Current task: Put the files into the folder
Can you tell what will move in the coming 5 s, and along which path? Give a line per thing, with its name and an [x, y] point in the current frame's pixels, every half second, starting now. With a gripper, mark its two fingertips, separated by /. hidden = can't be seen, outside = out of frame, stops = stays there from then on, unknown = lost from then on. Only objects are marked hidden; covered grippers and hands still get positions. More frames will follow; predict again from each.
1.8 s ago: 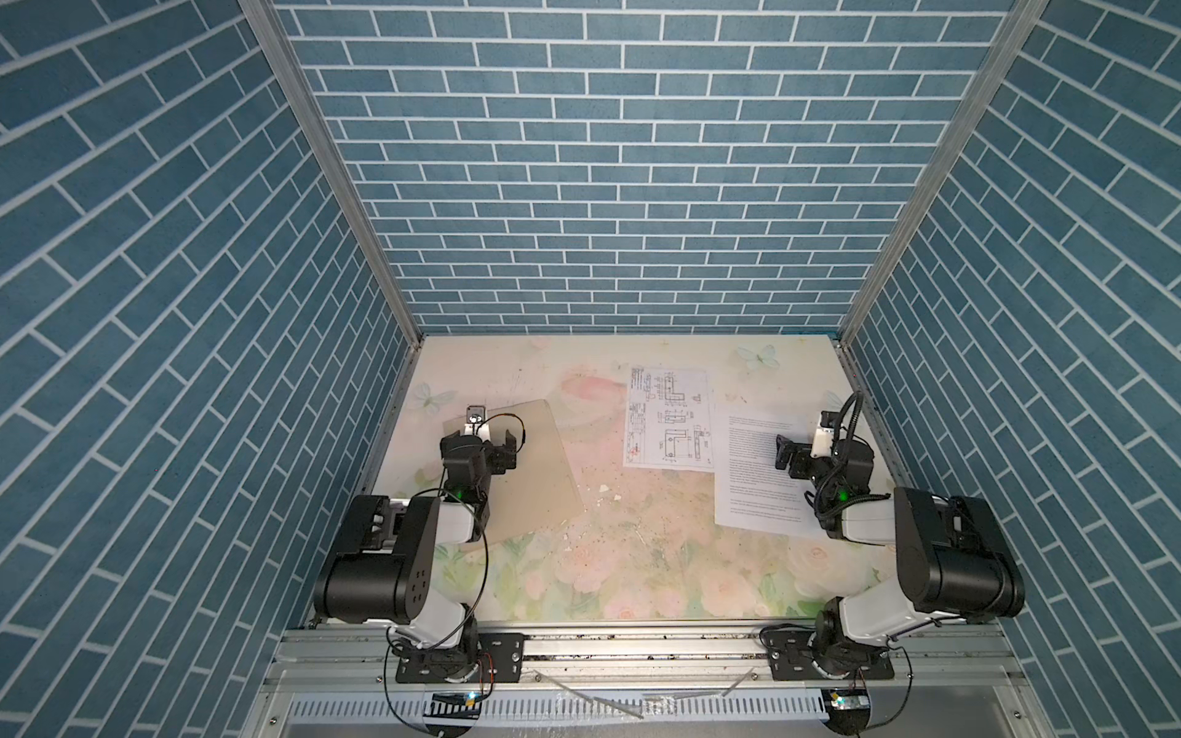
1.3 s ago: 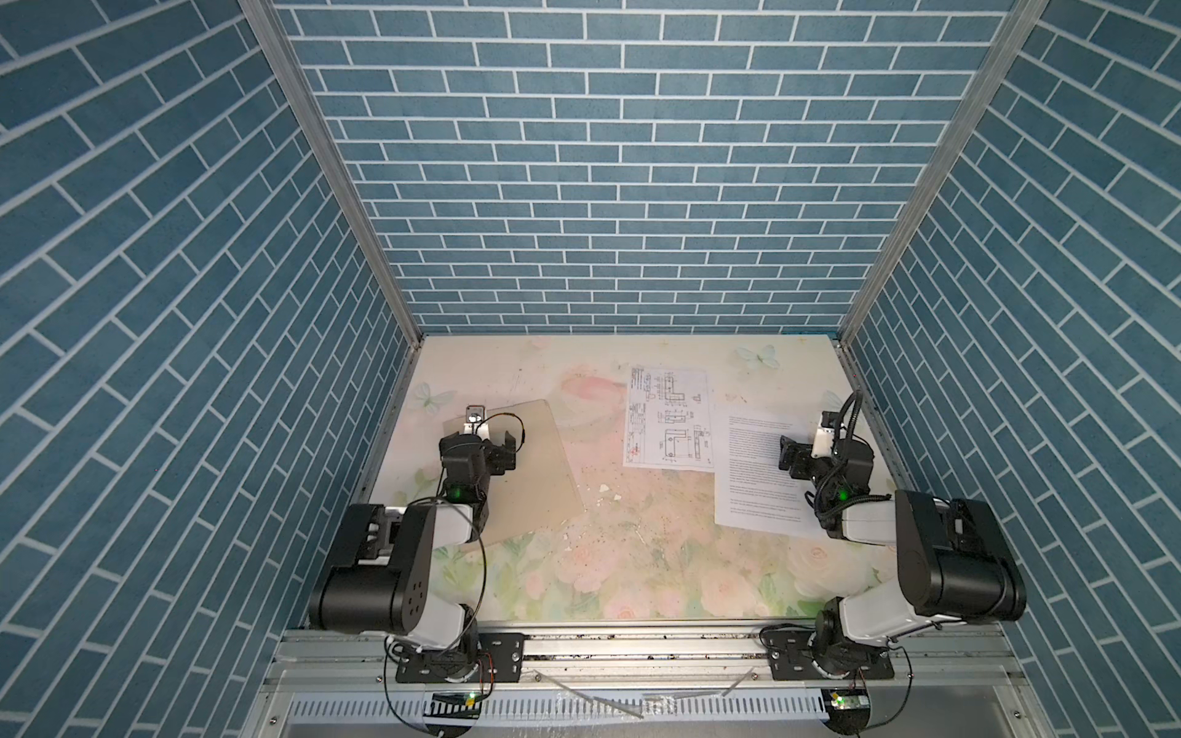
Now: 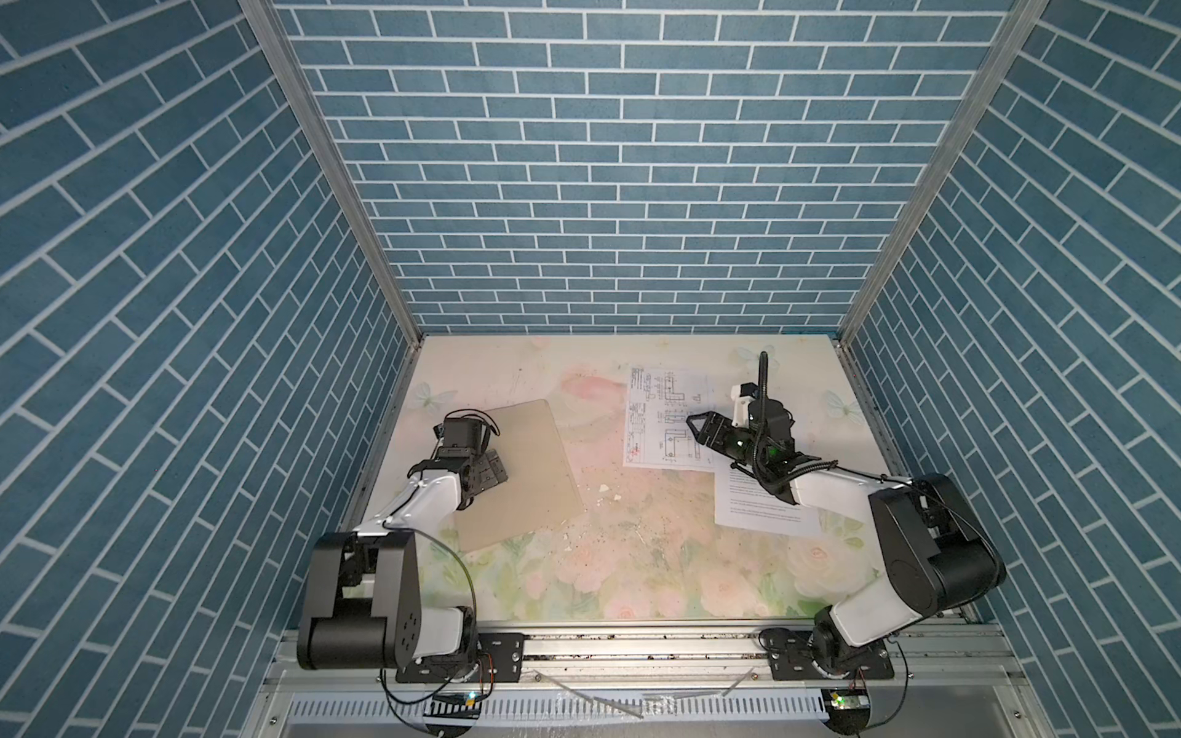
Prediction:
tan cardboard folder: [507, 470] [507, 470] [507, 470] [508, 470] [521, 462] [541, 452] stops
robot's left gripper: [448, 492]/[491, 471] [459, 484]/[501, 465] [465, 475]/[506, 456] [443, 497]/[485, 474] [474, 479]/[508, 460] [498, 468]/[531, 455] [505, 468]/[538, 455] stops
robot's right gripper: [690, 418]/[710, 429] [687, 428]/[707, 438] [686, 434]/[707, 444] [684, 431]/[705, 441] [685, 433]/[707, 443] [640, 427]/[659, 434] [602, 439]/[620, 444] [600, 449]/[617, 453] [597, 448]/[615, 452] stops

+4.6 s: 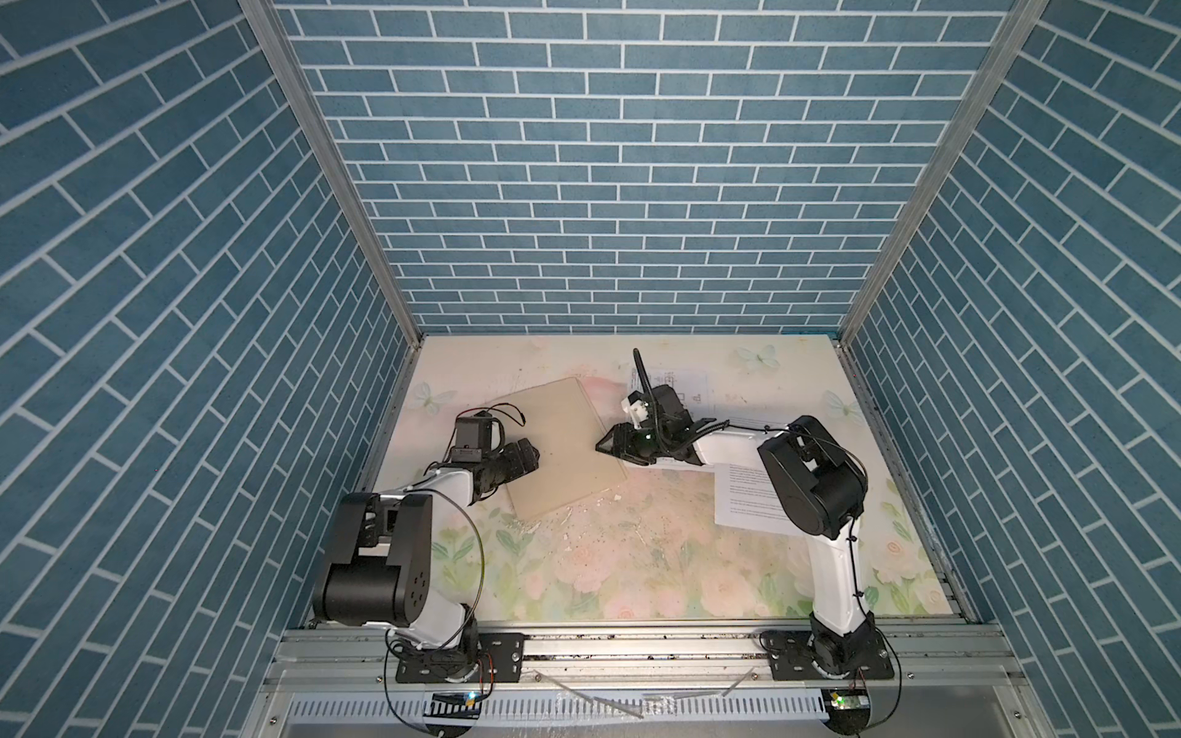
tan cardboard folder: [548, 446] [546, 449] [545, 449] [550, 446] [555, 439] [561, 434] [567, 434] [568, 437] [568, 441] [575, 441] [602, 445]
robot's left gripper: [508, 470]/[539, 454] [506, 475]/[538, 459] [507, 479]/[539, 463] [508, 477]/[541, 462] [523, 459]/[569, 464] [567, 476]/[608, 506] [570, 477]/[603, 506] [566, 476]/[591, 495] [577, 482]/[582, 486] [569, 481]/[570, 482] [578, 473]/[579, 473]
robot's right gripper: [596, 448]/[611, 454] [594, 442]/[606, 450] [595, 439]/[604, 447] [598, 442]/[601, 446] [600, 439]/[600, 439] [602, 434]/[602, 434] [606, 432]/[606, 432] [605, 442]/[605, 442] [600, 442]/[601, 443] [610, 430]/[623, 439] [665, 430]/[681, 441]

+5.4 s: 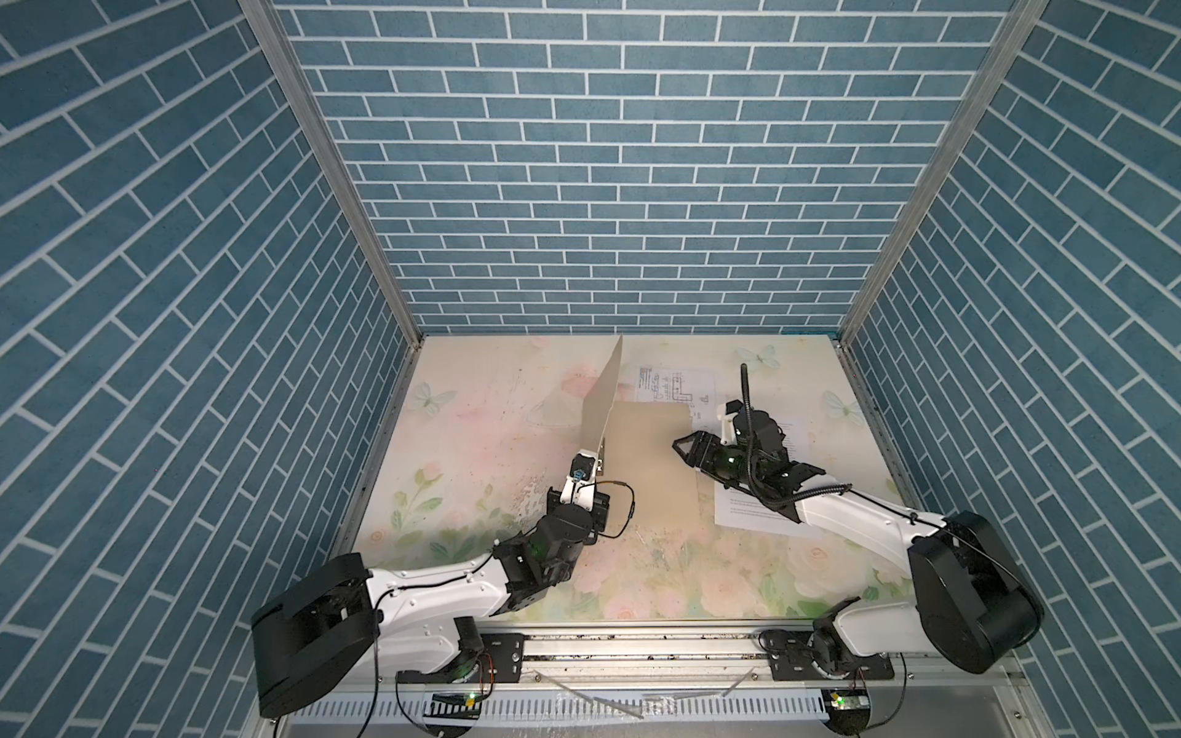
tan cardboard folder: [624, 448] [620, 449] [611, 450] [598, 456] stops
robot's left gripper: [595, 469]/[596, 469] [580, 474]/[587, 475] [524, 489]/[561, 483] [488, 508]/[528, 490] [487, 524]/[525, 502] [515, 485]/[560, 471] [618, 447]/[664, 457] [698, 460]/[738, 477] [708, 474]/[745, 489] [711, 484]/[746, 496] [717, 484]/[751, 496]
robot's right gripper: [675, 444]/[693, 455] [674, 465]/[694, 476] [671, 456]/[691, 466] [672, 457]/[692, 466] [672, 457]/[693, 465] [673, 443]/[703, 453] [753, 452]/[794, 470] [805, 476]/[842, 507] [800, 481]/[832, 513] stops

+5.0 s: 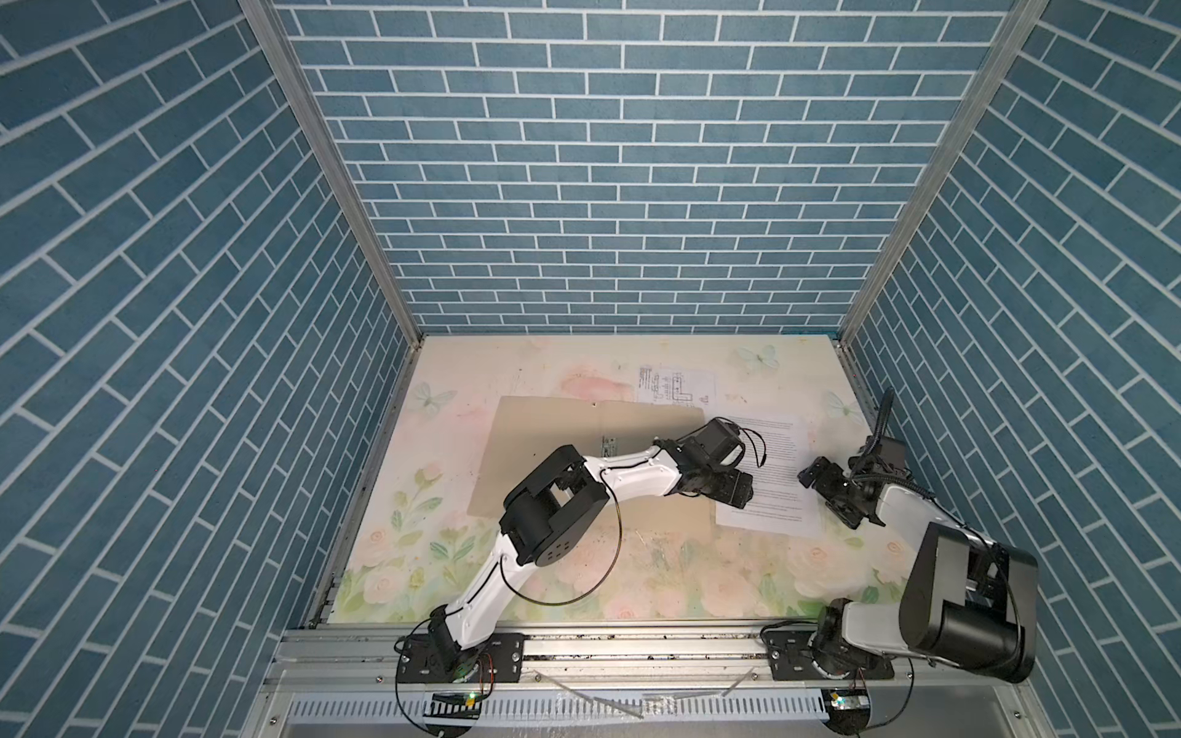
robot's right gripper: [801, 477]/[830, 505] [792, 472]/[817, 498] [788, 472]/[811, 498] [794, 473]/[821, 500] [798, 469]/[825, 493] [790, 464]/[814, 486] [785, 461]/[807, 483] [785, 463]/[810, 486] [795, 457]/[824, 479] [793, 440]/[822, 457] [780, 433]/[807, 446]

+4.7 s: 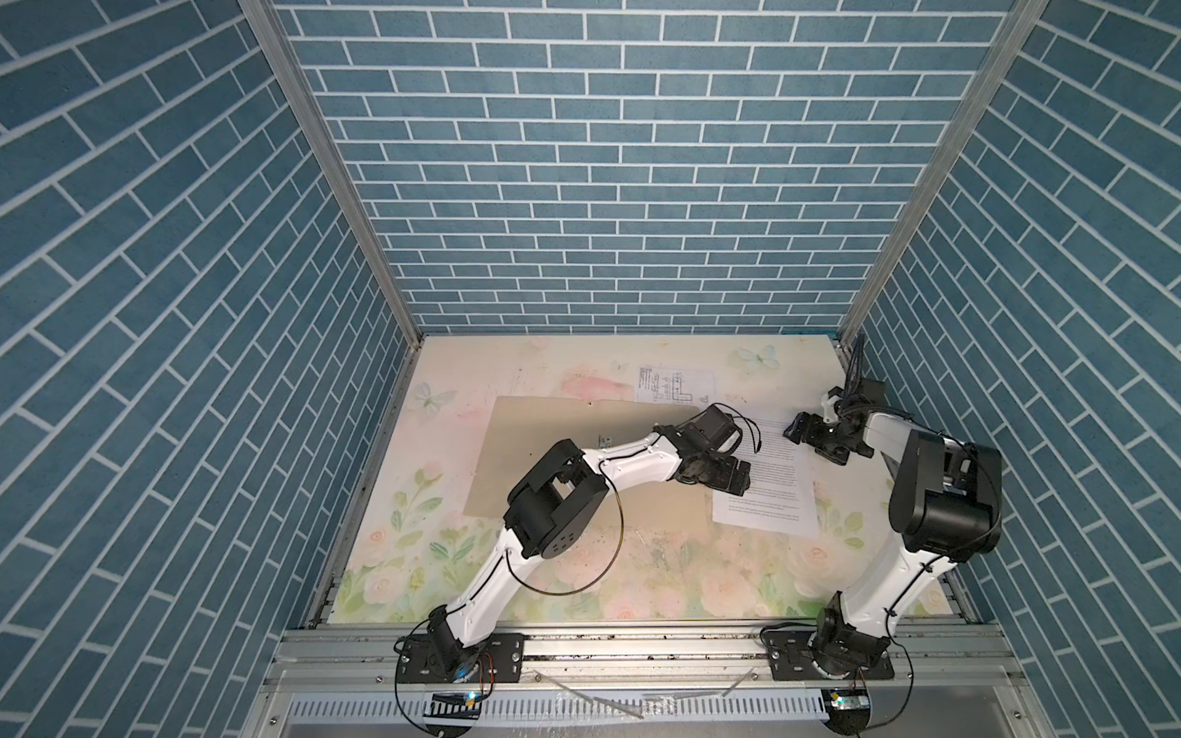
robot's left gripper: [709, 475]/[747, 484] [714, 473]/[752, 482] [715, 473]/[752, 481] [721, 472]/[757, 478] [724, 473]/[758, 477] [716, 488]/[754, 492] [733, 551]/[771, 549] [748, 547]/[777, 534] [737, 539]/[769, 529] [711, 512]/[756, 537] [738, 523]/[753, 572]
robot's right gripper: [785, 435]/[814, 449] [778, 433]/[804, 446] [776, 437]/[797, 454] [771, 443]/[788, 461] [776, 452]/[788, 467] stops

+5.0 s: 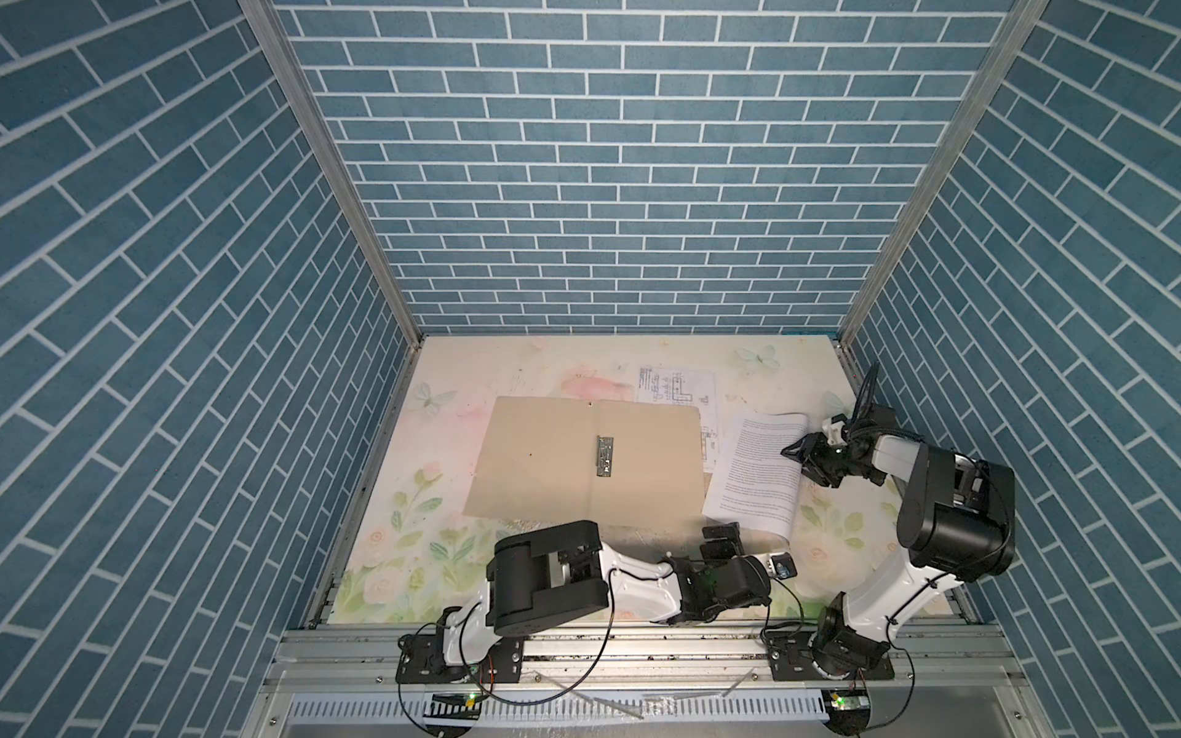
white sheet with printed text: [760, 472] [731, 465] [731, 465] [731, 465] [731, 465] [731, 465] [734, 464] stops
robot's left gripper: [736, 524]/[752, 573] [752, 499]/[768, 540] [733, 493]/[750, 538] [668, 449]/[704, 482] [658, 467]/[693, 480] [671, 474]/[701, 479] [678, 478]/[706, 480] [686, 479]/[709, 475] [690, 479]/[707, 472] stops

